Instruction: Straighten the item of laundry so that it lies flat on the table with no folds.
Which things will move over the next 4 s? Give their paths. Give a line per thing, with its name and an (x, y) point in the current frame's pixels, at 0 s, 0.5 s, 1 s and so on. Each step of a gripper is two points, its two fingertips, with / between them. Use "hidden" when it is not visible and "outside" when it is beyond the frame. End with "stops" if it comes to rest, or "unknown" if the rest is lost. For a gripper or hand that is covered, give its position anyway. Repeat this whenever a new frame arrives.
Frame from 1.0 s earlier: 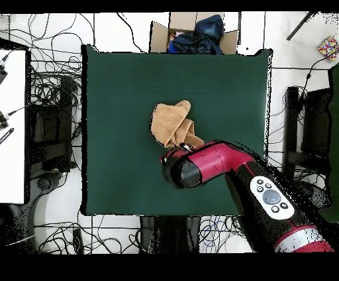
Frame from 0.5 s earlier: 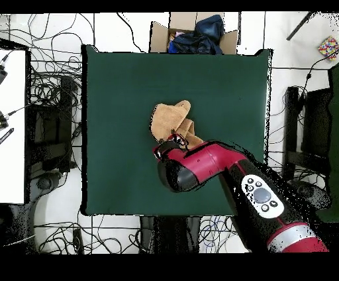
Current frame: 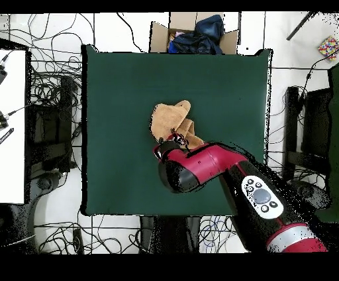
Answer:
gripper: (160, 138)/(167, 131) (165, 138)/(172, 132) (172, 138)/(180, 132) (166, 142)/(174, 136) (165, 145)/(172, 139) (168, 145)/(175, 139) (173, 143)/(180, 138) (180, 138)/(180, 138) (182, 136)/(182, 136)

